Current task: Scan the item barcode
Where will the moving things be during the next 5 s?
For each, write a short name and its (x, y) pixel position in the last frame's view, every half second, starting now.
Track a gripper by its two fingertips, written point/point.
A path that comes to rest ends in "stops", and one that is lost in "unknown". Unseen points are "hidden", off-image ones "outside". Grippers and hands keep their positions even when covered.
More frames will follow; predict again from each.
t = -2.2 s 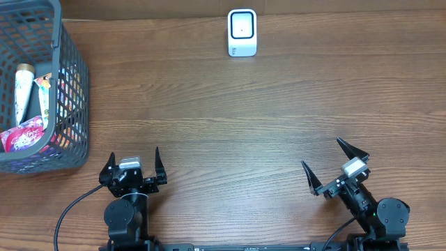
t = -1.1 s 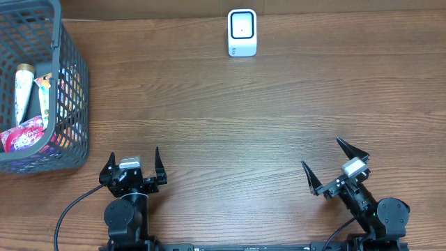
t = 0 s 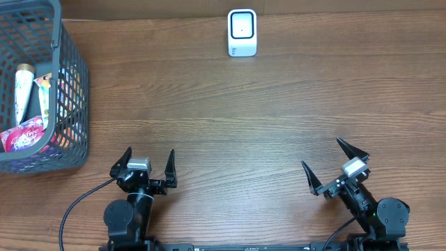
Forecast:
white tube with gold cap: (23, 95) (23, 95) (23, 95) (23, 95) (23, 95) (23, 95) (23, 95) (23, 95) (23, 95) (25, 76) (28, 57)
robot's left gripper: (133, 149)/(169, 151) (129, 149)/(167, 151) (75, 123)/(122, 111) (37, 101)/(83, 79) outside outside/(9, 74) (0, 105)/(37, 95) (2, 107)/(37, 96) (6, 108)/(34, 98) (22, 108)/(25, 107) (21, 99)/(22, 99)

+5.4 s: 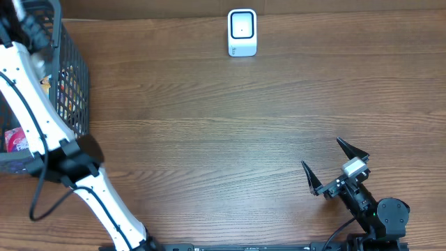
white tube with gold cap: (30, 42) (118, 48) (205, 55) (264, 78) (256, 121) hidden (258, 141) stops
robot's left gripper: (30, 42)/(32, 42) (163, 22)/(164, 22) (211, 59)/(212, 59) (259, 87)/(260, 87) (248, 123)/(249, 123) (234, 129)/(258, 150) (167, 41)/(213, 47) outside (2, 115)/(26, 85) (42, 118)/(65, 96) (56, 115)/(71, 102)

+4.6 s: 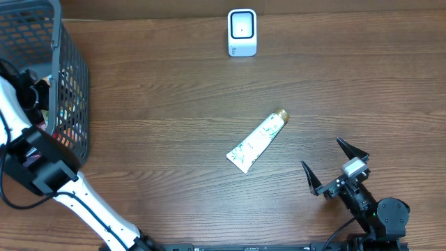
white tube with gold cap: (258, 141) (258, 141) (258, 141) (258, 141) (258, 141) (258, 141) (261, 141) (266, 143) stops
yellow snack bag: (55, 99) (54, 100) (41, 91) (39, 58) (111, 46) (227, 87) (231, 134) (240, 129) (245, 125) stops
robot's left gripper: (49, 118)/(72, 97) (60, 112)/(68, 104) (56, 109)/(56, 109) (9, 60)/(9, 60) (136, 29)/(137, 29) (219, 98)/(219, 98) (221, 139)/(221, 139) (219, 124)/(249, 133) (107, 64)/(159, 60) outside (2, 129)/(19, 95)

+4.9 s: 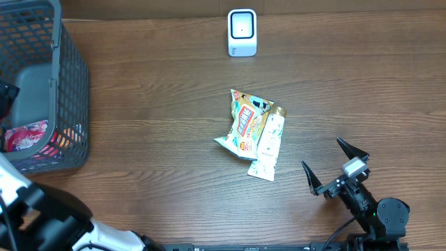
pink and purple packet: (31, 144) (31, 144) (31, 144) (31, 144) (37, 140) (37, 132) (30, 119) stops
robot's left gripper: outside/(14, 91) (27, 132)/(50, 104) (25, 133)/(46, 105) (38, 138)/(57, 111) (43, 132)/(47, 127) (19, 105)/(19, 105) outside (15, 117)/(41, 90) (39, 122)/(61, 98) (47, 117)/(52, 112) (50, 118)/(50, 118)

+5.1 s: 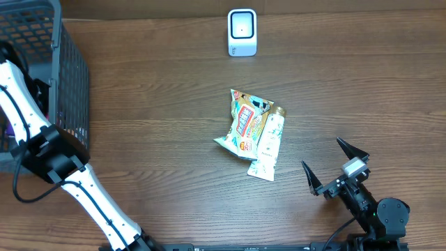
pink and purple packet: (29, 119) (31, 74) (70, 36) (169, 76) (189, 125) (193, 133) stops
robot's left gripper: (47, 114)/(47, 114) (1, 61)/(1, 61) (76, 27)/(76, 27) (187, 86)/(187, 86) (199, 113)/(199, 113) (191, 123)/(225, 118) (37, 76)/(73, 42) outside/(1, 76) (27, 143)/(38, 109) (52, 154)/(62, 125) (62, 155)/(69, 127)

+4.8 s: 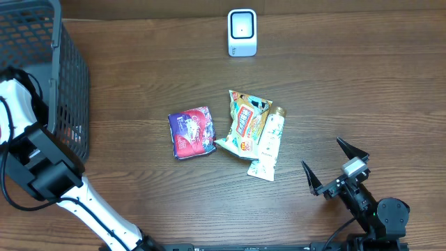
small orange packet: (68, 135) (60, 129) (52, 123) (43, 117) (44, 89) (45, 61) (158, 78) (220, 112) (243, 134) (251, 130) (257, 130)
robot's left gripper: (60, 155)/(68, 128) (66, 146)/(70, 125) (71, 141)/(73, 132) (49, 129)/(52, 121) (21, 93)/(26, 81) (32, 55)/(41, 45) (167, 51)/(177, 48) (217, 106)/(231, 107) (226, 129)/(242, 130) (228, 84)/(266, 86) (155, 13)/(207, 4)

